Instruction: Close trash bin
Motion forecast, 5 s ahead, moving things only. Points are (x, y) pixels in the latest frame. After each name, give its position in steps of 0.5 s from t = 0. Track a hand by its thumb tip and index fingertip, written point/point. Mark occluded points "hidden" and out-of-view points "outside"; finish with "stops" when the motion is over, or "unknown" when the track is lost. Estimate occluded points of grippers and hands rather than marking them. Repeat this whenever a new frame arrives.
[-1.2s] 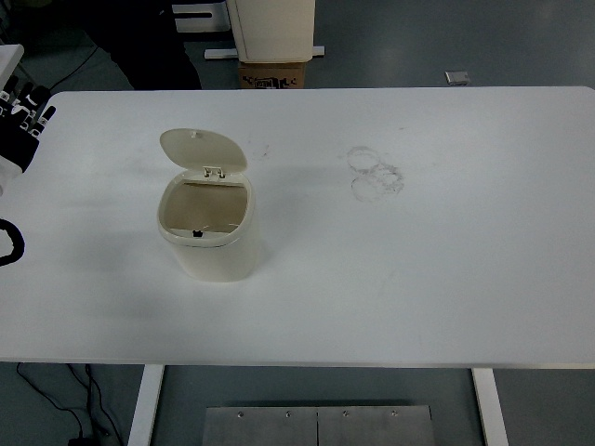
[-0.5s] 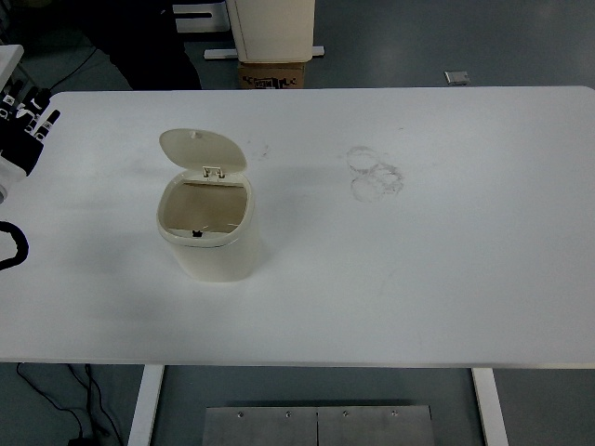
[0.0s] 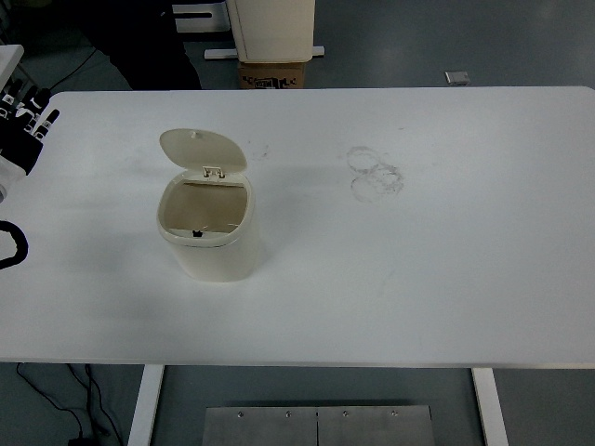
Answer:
cream trash bin with hinged lid: (209, 208) (209, 208) (209, 208) (209, 208) (209, 208) (209, 208) (209, 210) (209, 217) (209, 223) stops
black and white robot hand: (57, 111)/(47, 91) (53, 102)/(45, 82) (95, 79)/(97, 65) (149, 95)/(163, 77) (176, 116)/(188, 93) (178, 139)/(183, 106) (189, 174)/(199, 133) (187, 204)/(199, 163) (184, 230)/(197, 190) (182, 247)/(198, 211) (179, 261)/(197, 231)

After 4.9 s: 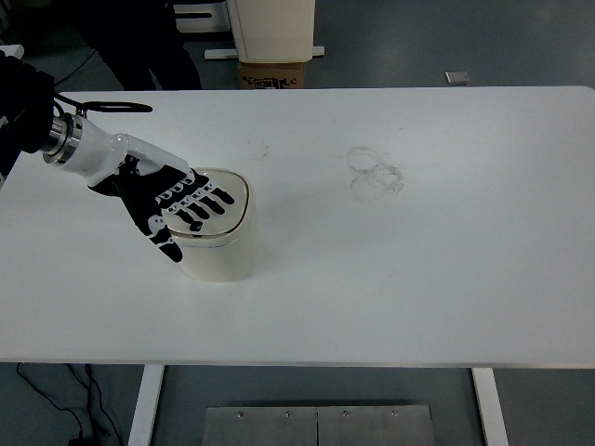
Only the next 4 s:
cream trash bin with hinged lid: (209, 225) (206, 229) (219, 213) stops
black and white robot hand: (179, 260)/(200, 228) (176, 266)/(185, 241) (178, 221)/(189, 184) (163, 144)/(165, 118) (139, 102)/(142, 87) (101, 97)/(104, 85) (52, 104)/(50, 91) (43, 121)/(41, 107) (43, 122)/(41, 108)

